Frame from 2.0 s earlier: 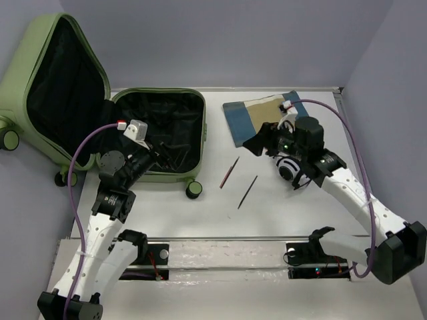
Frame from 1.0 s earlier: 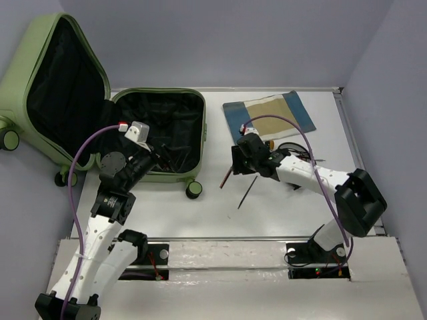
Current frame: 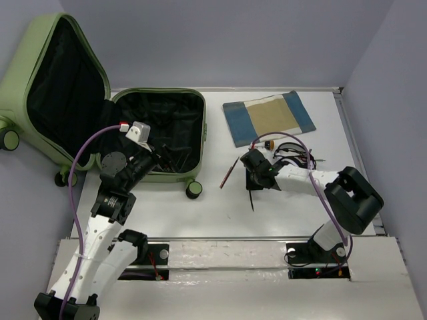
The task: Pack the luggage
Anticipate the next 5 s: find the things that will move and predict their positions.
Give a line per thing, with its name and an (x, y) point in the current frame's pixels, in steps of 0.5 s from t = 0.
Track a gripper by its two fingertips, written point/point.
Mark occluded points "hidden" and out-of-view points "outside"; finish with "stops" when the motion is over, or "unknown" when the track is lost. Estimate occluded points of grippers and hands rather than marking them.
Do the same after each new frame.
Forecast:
thin black brush: (250, 192) (245, 175) (170, 122) (165, 133) stops
thin black pencil: (230, 172) (230, 172) (230, 172) (230, 172) (230, 172) (231, 173) (235, 175) (244, 175) (232, 145) hidden hidden
robot's left gripper: (173, 138)/(190, 147) (173, 139)/(191, 147) (164, 137)/(184, 143) stops
robot's right gripper: (248, 186)/(248, 186) (243, 169)/(243, 169) (180, 115)/(193, 115) (233, 148)/(243, 149) (237, 156)/(244, 156) (236, 159)/(241, 160) (240, 161)/(242, 161) (245, 162)/(245, 162) (219, 117)/(219, 117) (195, 131)/(207, 130) (226, 165)/(237, 164)

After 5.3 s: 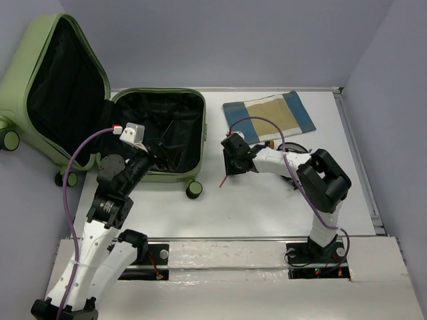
thin reddish pencil: (225, 177) (230, 178) (229, 169) (193, 112) hidden hidden hidden hidden hidden hidden hidden
small orange and black jar: (269, 145) (269, 145) (269, 145) (269, 145) (269, 145) (269, 145) (269, 145) (269, 145) hidden (119, 151) (123, 158)
robot's left gripper: (164, 138)/(184, 144) (165, 138)/(184, 145) (165, 138)/(184, 145) (162, 138)/(182, 144) (163, 139)/(183, 146) (164, 139)/(184, 145) (165, 139)/(184, 146) (165, 139)/(184, 146) (164, 139)/(184, 146) (164, 139)/(183, 146) (169, 142)/(188, 153)
robot's right gripper: (228, 171)/(233, 171) (230, 173)/(233, 173) (235, 172)/(235, 172) (182, 101)/(192, 99) (260, 123)/(273, 123) (268, 134)/(284, 134) (265, 138)/(277, 138) (263, 146)/(275, 145) (260, 143)/(267, 142) (175, 114)/(195, 105) (310, 148)/(329, 159)

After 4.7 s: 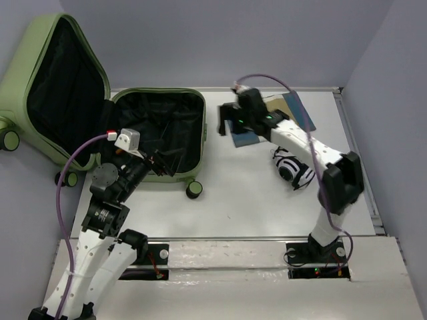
small orange and black jar: (119, 151) (125, 161) (125, 161) (125, 161) (125, 161) (125, 161) (125, 161) hidden hidden (125, 161) (125, 161)
black and white headphones: (294, 165) (294, 165) (250, 153) (206, 140) (158, 132) (154, 134) (151, 135) stops
blue and tan towel: (268, 119) (268, 119) (268, 119) (268, 119) (268, 119) (268, 118) (267, 118) (265, 120) (274, 139) (276, 142) (278, 146)
robot's left gripper: (165, 140)/(184, 148) (171, 144)/(190, 155) (171, 144)/(190, 156) (171, 144)/(190, 155) (166, 142)/(186, 151) (165, 142)/(185, 149) (167, 142)/(187, 148) (168, 141)/(187, 146) (184, 145)/(201, 150) (230, 133)/(250, 139) (238, 121)/(260, 127)
robot's right gripper: (219, 129)/(239, 126) (312, 149)/(331, 161) (302, 161)/(310, 166) (294, 138)/(298, 140) (165, 117)/(180, 116) (271, 101)/(279, 105) (301, 130)/(309, 139) (298, 137)/(298, 137) (298, 165)/(306, 173) (315, 142)/(329, 154) (311, 151)/(317, 155)

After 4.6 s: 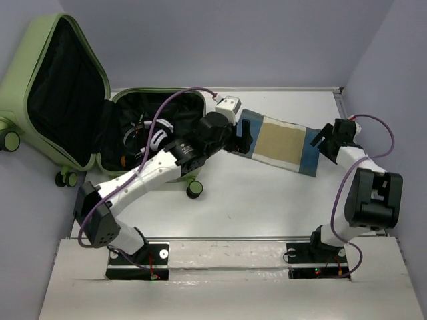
blue and tan towel: (276, 142) (278, 147) (281, 152) (279, 153) (280, 153) (283, 153) (270, 122) (179, 108) (159, 133) stops
robot's left gripper: (230, 133)/(252, 139) (236, 121)/(257, 127) (235, 121)/(255, 128) (234, 132)/(251, 138) (246, 135)/(260, 140) (257, 139)/(257, 139) (254, 98)/(254, 98) (146, 83)/(147, 83) (99, 100)/(123, 88) (60, 163)/(81, 141) (46, 160)/(64, 141)
robot's right gripper: (315, 144)/(329, 155) (312, 154)/(313, 154) (320, 162)/(320, 162) (314, 165)/(314, 165) (312, 161)/(312, 161) (309, 159)/(309, 159) (297, 134)/(297, 134) (214, 103)/(214, 103) (175, 128)/(190, 125) (186, 111)/(200, 104) (201, 149)/(216, 141)

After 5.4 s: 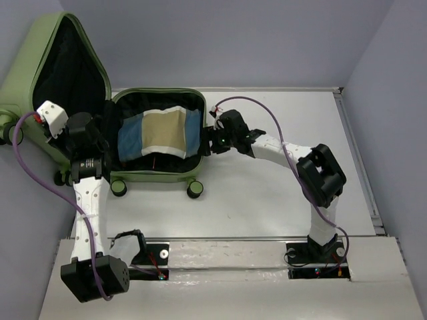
green hard-shell suitcase: (99, 109) (128, 112) (173, 123) (200, 134) (202, 135) (202, 134) (202, 133) (197, 127) (179, 124) stops
robot's left gripper: (53, 141)/(53, 141) (98, 142)/(98, 142) (184, 149)/(208, 156) (219, 74)/(251, 80) (154, 42)/(177, 37) (156, 71)/(172, 66) (168, 77)/(184, 76) (169, 99)/(187, 97) (176, 125)/(196, 123) (117, 97)/(137, 87) (107, 114)/(125, 102)
robot's right gripper: (199, 151)/(211, 148) (205, 143)/(206, 143) (234, 146)/(235, 146) (269, 130)/(281, 132) (236, 150)/(236, 150) (230, 177)/(230, 177) (238, 166)/(238, 166) (242, 133)/(242, 133) (237, 108)/(239, 108) (220, 151)/(233, 142) (222, 162)/(231, 154)

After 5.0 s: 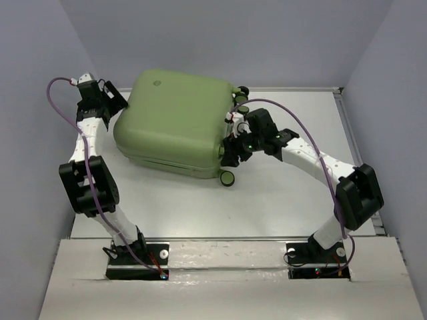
green hard-shell suitcase: (177, 124) (206, 123) (216, 124) (216, 124) (215, 124) (210, 125) (202, 130) stops
robot's left gripper: (108, 114)/(125, 102) (132, 137)/(148, 125) (132, 96)/(151, 86) (152, 67)/(167, 60) (175, 73)/(188, 69) (160, 86)/(173, 79) (153, 79)/(168, 70) (159, 125)/(169, 124) (172, 181)/(180, 176) (188, 187)/(198, 183) (196, 186)/(206, 183)
robot's right gripper: (222, 161)/(231, 154) (287, 125)/(288, 125) (282, 119)/(286, 119) (256, 159)/(256, 159) (261, 160)/(261, 160) (264, 135)/(264, 135) (257, 125)/(266, 125) (246, 179)/(247, 178) (230, 191)/(235, 185) (230, 179)/(233, 176) (229, 178)/(229, 178)

